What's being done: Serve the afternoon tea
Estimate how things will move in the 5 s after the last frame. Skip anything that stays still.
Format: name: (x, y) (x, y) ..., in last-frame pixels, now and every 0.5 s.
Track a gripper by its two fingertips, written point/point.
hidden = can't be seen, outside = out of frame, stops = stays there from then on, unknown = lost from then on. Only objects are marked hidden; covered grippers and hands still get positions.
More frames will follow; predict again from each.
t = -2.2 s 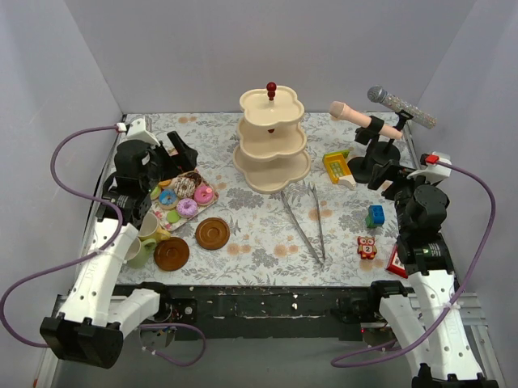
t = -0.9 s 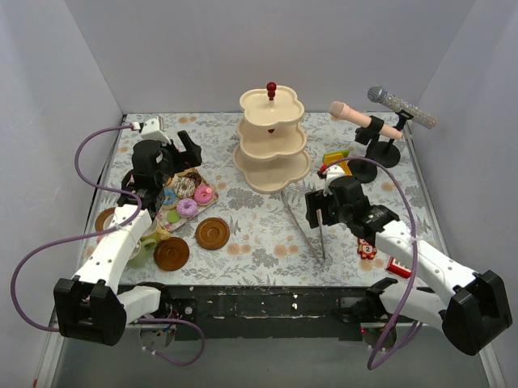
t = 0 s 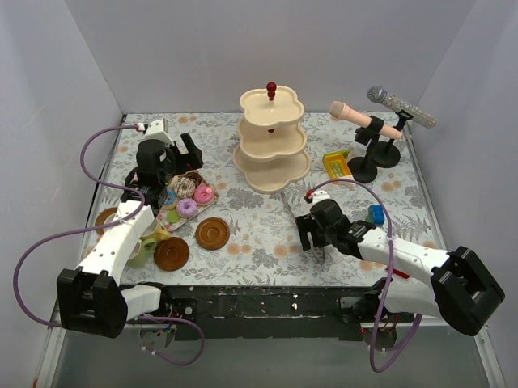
metal tongs: (308, 222) (308, 222) (308, 222) (307, 220) (306, 215) (299, 211) (266, 212) (245, 208) (228, 204) (225, 206) (224, 207)
robot's left gripper: (173, 157)/(200, 151) (173, 157)/(200, 151) (173, 157)/(200, 151) (173, 157)/(200, 151) (173, 157)/(200, 151) (172, 157)/(199, 151) (157, 156)/(186, 148) (148, 155)/(177, 144) (150, 154)/(179, 145) (153, 154)/(182, 145) (155, 154)/(184, 146)
robot's right gripper: (302, 240)/(323, 232) (301, 240)/(321, 233) (300, 237)/(317, 231) (301, 230)/(316, 225) (302, 226)/(315, 221) (298, 222)/(310, 217) (266, 224)/(276, 216) (239, 217)/(248, 209) (229, 215)/(238, 206) stops

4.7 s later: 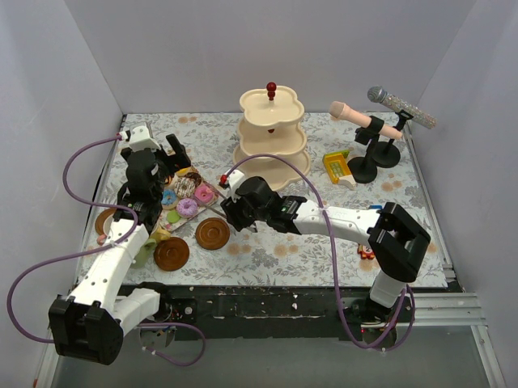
metal tongs: (224, 208) (224, 207) (223, 207) (224, 206) (230, 202) (264, 194) (296, 191) (314, 183) (314, 175) (304, 168) (297, 163)
pink donut: (204, 194) (204, 194) (203, 194) (202, 192) (208, 184) (244, 172) (278, 167) (299, 157) (300, 150) hidden hidden
robot's right gripper: (228, 219)/(237, 210) (229, 217)/(240, 207) (229, 220)/(238, 210) (229, 218)/(237, 211) (230, 209)/(238, 201) (261, 203)/(270, 197) (298, 199)/(308, 194) (314, 191)/(324, 188) (311, 184)/(321, 182) (305, 172)/(314, 170) (300, 168)/(308, 165)

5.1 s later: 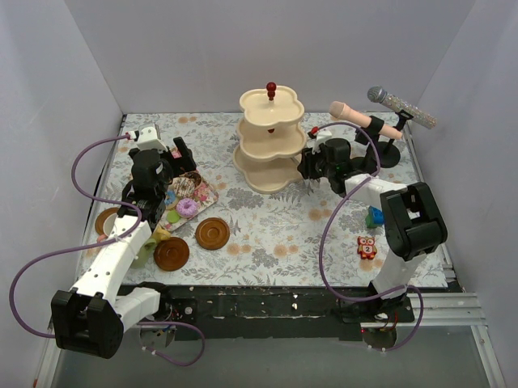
metal tongs: (295, 162) (293, 161) (290, 160) (290, 160) (298, 166) (306, 177) (287, 205) (257, 216) (227, 220) (215, 220) (212, 220)
robot's right gripper: (299, 167)/(307, 164) (294, 167)/(302, 164) (293, 168)/(304, 164) (293, 168)/(305, 163) (299, 173)/(311, 168) (306, 188)/(317, 184) (291, 217)/(302, 211) (257, 240)/(266, 231) (231, 235)/(240, 226) (219, 230)/(228, 221) (217, 231)/(227, 222)

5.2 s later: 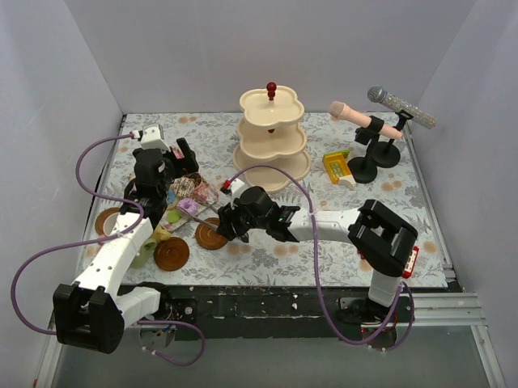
metal tongs: (211, 220) (211, 220) (211, 219) (215, 215) (236, 209) (269, 199) (299, 191) (312, 189) (310, 188) (309, 183) (308, 183)
purple donut: (187, 208) (187, 207) (187, 205) (190, 199) (212, 189) (251, 175) (284, 165) (299, 163) (296, 164) (296, 161) (295, 160)
robot's right gripper: (217, 231)/(227, 222) (216, 232)/(226, 223) (217, 230)/(225, 223) (218, 223)/(225, 216) (230, 217)/(238, 210) (264, 207)/(273, 202) (299, 199)/(309, 195) (309, 195)/(320, 193) (307, 194)/(318, 192) (307, 190)/(316, 188) (306, 189)/(316, 186)

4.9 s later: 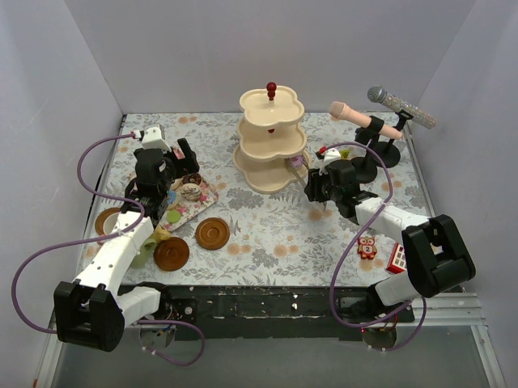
metal tongs: (308, 183) (308, 183) (308, 183) (311, 178) (297, 192) (266, 213) (238, 211) (210, 208) (196, 208) (190, 209) (189, 209)
robot's right gripper: (306, 189)/(316, 186) (305, 189)/(317, 186) (305, 189)/(318, 185) (308, 185)/(320, 182) (301, 199)/(310, 195) (271, 223)/(278, 217) (245, 225)/(252, 217) (213, 222)/(219, 213) (199, 221)/(207, 211) stops

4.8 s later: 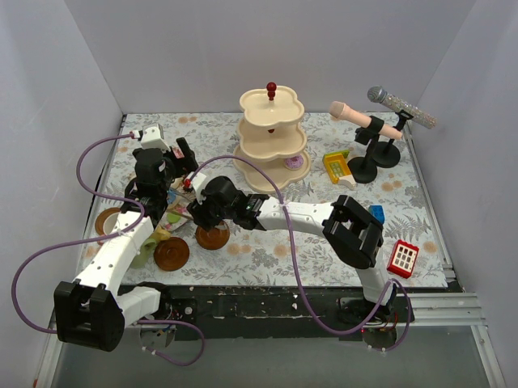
robot's left gripper: (165, 158)/(194, 152) (164, 157)/(192, 150) (167, 157)/(195, 151) (167, 157)/(196, 151) (167, 155)/(196, 148) (166, 152)/(195, 146) (162, 151)/(191, 144) (158, 152)/(186, 144) stops

